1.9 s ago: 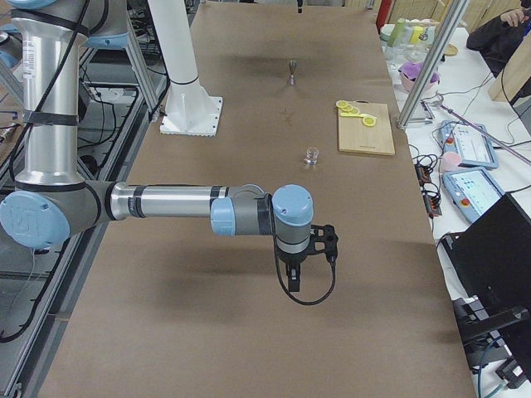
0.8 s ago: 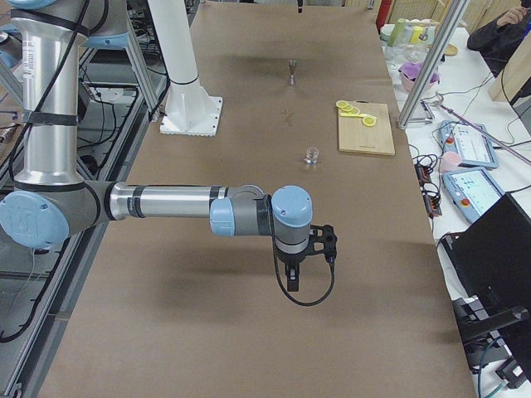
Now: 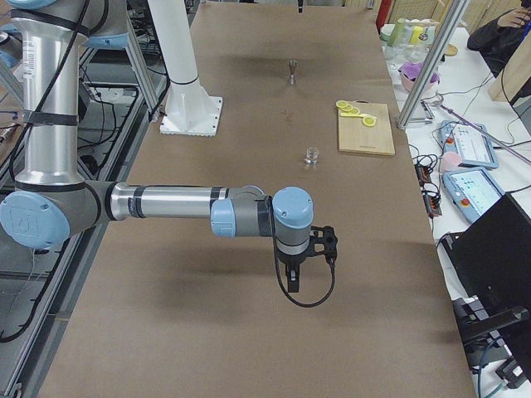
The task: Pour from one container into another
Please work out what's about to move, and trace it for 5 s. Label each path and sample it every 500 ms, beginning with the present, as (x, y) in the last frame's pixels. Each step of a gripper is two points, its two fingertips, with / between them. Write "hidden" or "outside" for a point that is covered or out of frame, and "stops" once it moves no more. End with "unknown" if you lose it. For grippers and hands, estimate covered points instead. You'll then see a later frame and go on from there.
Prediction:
robot's left gripper: (300, 7)/(300, 13) (300, 7)/(300, 13) (300, 8)/(300, 14) (301, 7)/(301, 13) (299, 18)/(295, 26) (292, 27)/(286, 35) (293, 35)/(285, 41) (290, 42)/(281, 46) (290, 45)/(279, 48) (288, 45)/(278, 48) (293, 46)/(281, 49)
robot's right gripper: (291, 256)/(293, 286) (294, 255)/(295, 285) (299, 252)/(301, 282) (322, 244)/(327, 273) (345, 214)/(359, 237) (347, 196)/(365, 213) (344, 179)/(363, 196) (334, 171)/(353, 186) (328, 173)/(348, 184) (317, 169)/(338, 177) (303, 165)/(324, 170)

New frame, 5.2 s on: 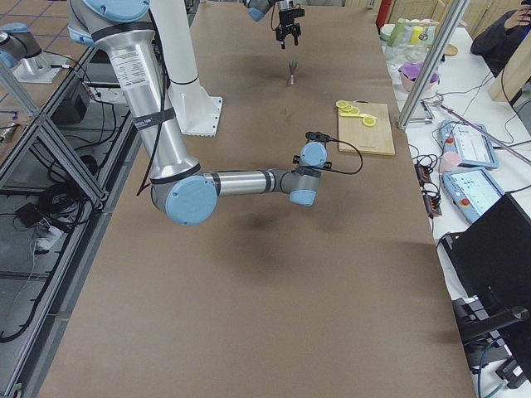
robot's left gripper: (297, 46)/(285, 50) (293, 52)/(281, 58) (279, 54)/(268, 62) (267, 54)/(258, 63) (265, 58)/(258, 66) (269, 59)/(265, 68) (275, 62)/(273, 70) (283, 66)/(282, 74) (288, 71)/(287, 79) (295, 70)/(295, 78) (298, 70)/(298, 77)
robot's right gripper: (302, 162)/(322, 166) (300, 161)/(321, 163) (303, 160)/(323, 162) (304, 160)/(324, 161) (302, 159)/(322, 160) (301, 158)/(321, 159) (302, 158)/(322, 159) (303, 157)/(321, 159) (304, 158)/(319, 160) (306, 159)/(317, 160) (314, 157)/(325, 158)

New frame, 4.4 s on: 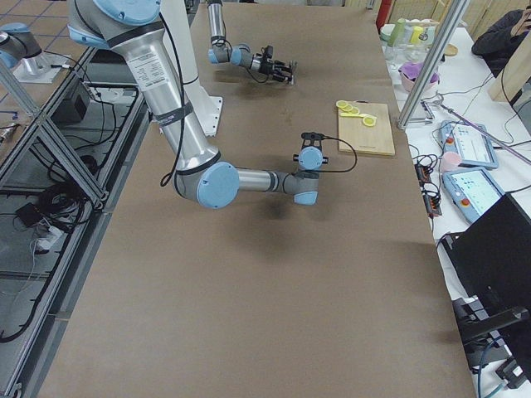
steel jigger: (292, 72) (292, 72) (292, 72) (293, 72) (294, 71) (298, 75) (303, 83) (307, 90) hidden hidden hidden
robot's left gripper: (294, 71)/(293, 79) (298, 70)/(298, 77) (298, 71)/(298, 77) (299, 74)/(299, 77) (300, 73)/(300, 75) (307, 78)/(307, 81) (313, 88)/(311, 91) stops
robot's right gripper: (306, 159)/(317, 160) (312, 158)/(323, 159) (322, 152)/(333, 153) (329, 147)/(341, 148) (323, 141)/(334, 143) (324, 133)/(336, 134) (320, 134)/(331, 134) (325, 116)/(337, 116) (321, 106)/(332, 107) (314, 99)/(325, 100) (302, 90)/(313, 91)

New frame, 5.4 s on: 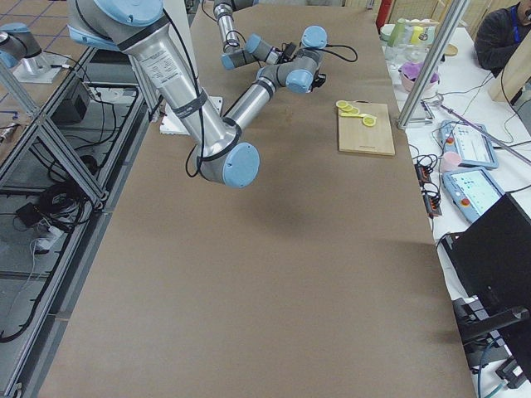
small clear glass cup: (305, 87) (301, 88) (298, 88) (297, 86) (296, 84) (295, 82) (293, 82) (291, 82) (292, 77) (294, 77) (297, 78)
robot's left gripper: (314, 82)/(313, 84) (315, 68)/(313, 71) (315, 76)/(313, 79) (312, 83)/(310, 86) (308, 85)/(306, 88) (307, 86)/(305, 89) (306, 85)/(304, 88) (303, 85)/(302, 88) (303, 88)/(301, 91) stops
robot's right gripper: (300, 89)/(311, 90) (295, 91)/(306, 92) (291, 94)/(303, 94) (289, 88)/(300, 89) (289, 84)/(300, 85) (289, 86)/(300, 86) (286, 87)/(297, 87) (285, 85)/(296, 86) (286, 80)/(297, 80) (289, 82)/(300, 83) (291, 84)/(302, 85)

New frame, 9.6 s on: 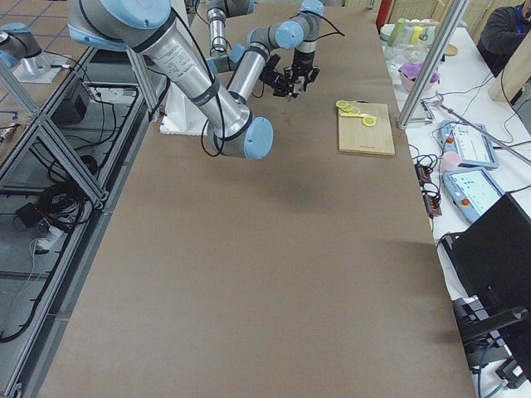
small clear glass cup: (300, 85) (299, 85) (298, 85) (297, 85) (297, 85) (297, 85) (297, 84) (299, 81) (300, 83) (301, 95) (301, 107)
robot's right gripper: (293, 92)/(303, 91) (293, 93)/(303, 92) (291, 93)/(302, 92) (291, 93)/(301, 92) (291, 90)/(302, 90) (292, 90)/(302, 90) (292, 90)/(302, 89) (293, 87)/(303, 86) (294, 88)/(305, 86) (295, 95)/(306, 93) (296, 111)/(307, 108)

